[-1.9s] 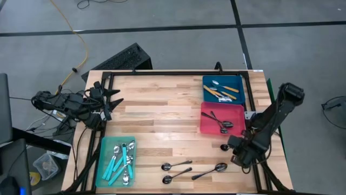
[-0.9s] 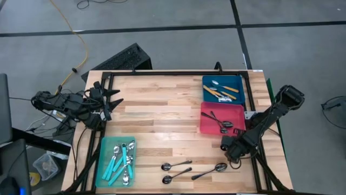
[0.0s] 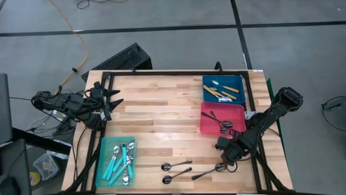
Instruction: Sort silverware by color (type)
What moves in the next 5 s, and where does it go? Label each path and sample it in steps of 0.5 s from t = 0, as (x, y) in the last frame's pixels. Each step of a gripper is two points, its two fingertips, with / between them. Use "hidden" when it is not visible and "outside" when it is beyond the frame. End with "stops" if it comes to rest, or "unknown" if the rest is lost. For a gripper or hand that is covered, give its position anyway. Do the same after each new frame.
small black spoon: (227, 148) (225, 135) (223, 122) (221, 115) stops
large black spoon: (218, 120) (218, 120) (218, 120) (218, 120) (219, 120) (222, 121) stops
robot's right gripper: (225, 149)/(225, 149) (209, 135)/(209, 135) (217, 105)/(217, 105) (221, 114)/(221, 113) (216, 113)/(217, 112) (217, 115)/(217, 114) (215, 117)/(217, 114) (196, 121)/(197, 117) (197, 157)/(197, 152) (201, 174)/(200, 168) (210, 176)/(209, 167)

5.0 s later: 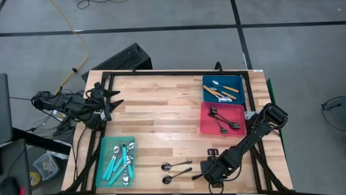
large black spoon: (211, 171) (211, 171) (210, 170) (206, 167) (201, 165) (190, 153) (187, 124) (201, 104) (212, 87) (218, 101) (223, 113)
robot's right gripper: (210, 176)/(209, 167) (213, 176)/(212, 167) (213, 169)/(213, 168) (211, 168)/(211, 167) (203, 166)/(203, 166) (190, 154)/(190, 153) (184, 121)/(184, 121) (200, 93)/(200, 93) (212, 88)/(212, 88) (212, 97)/(212, 97) (224, 117)/(225, 116)

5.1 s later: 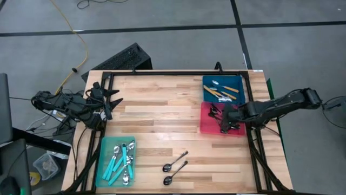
large black spoon: (224, 115) (224, 120) (224, 124) stops
robot's right gripper: (225, 118)/(225, 117) (228, 121)/(228, 121) (225, 123)/(226, 121) (219, 119)/(221, 115) (199, 119)/(201, 114) (180, 140)/(179, 133) (176, 154)/(175, 148) (171, 163)/(169, 157) (176, 164)/(174, 158) (176, 159)/(176, 157) (175, 157)/(175, 156)

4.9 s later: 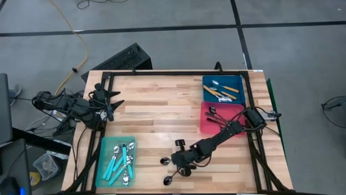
round black spoon: (175, 159) (177, 147) (196, 136) (215, 126) (223, 123) (223, 121) (220, 119) (219, 119) (216, 120) stops
robot's right gripper: (175, 158)/(175, 157) (175, 147)/(175, 147) (195, 121)/(195, 120) (216, 114)/(216, 114) (223, 119)/(223, 119) (221, 119)/(221, 119) (222, 120)/(222, 119) (220, 119)/(221, 117) (215, 119)/(217, 114) (197, 112)/(199, 107) (183, 124)/(182, 117)

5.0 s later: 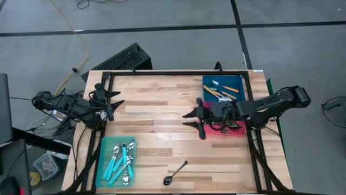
round black spoon: (175, 174) (175, 174) (175, 174) (175, 174) (175, 174) (175, 174) (174, 173) (174, 171) (173, 168) (172, 161) (169, 153)
robot's right gripper: (183, 124)/(182, 117) (172, 142)/(170, 133) (166, 158)/(164, 149) (169, 166)/(166, 158) (175, 174)/(172, 166) (177, 175)/(174, 167) (177, 175)/(173, 168) (177, 171)/(176, 168) (176, 166)/(176, 166) (174, 165)/(174, 164) (171, 153)/(171, 153)

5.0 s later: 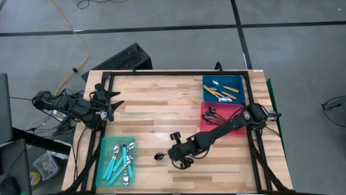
round black spoon: (169, 153) (175, 134) (194, 118) (213, 116) (220, 116) (217, 119) stops
robot's right gripper: (171, 153)/(171, 153) (176, 135)/(176, 134) (196, 119)/(196, 118) (214, 114)/(215, 114) (223, 118)/(223, 118) (223, 119)/(224, 118) (222, 120)/(225, 116) (218, 119)/(221, 114) (214, 114)/(216, 108) (216, 111)/(217, 106) (217, 106)/(219, 101)

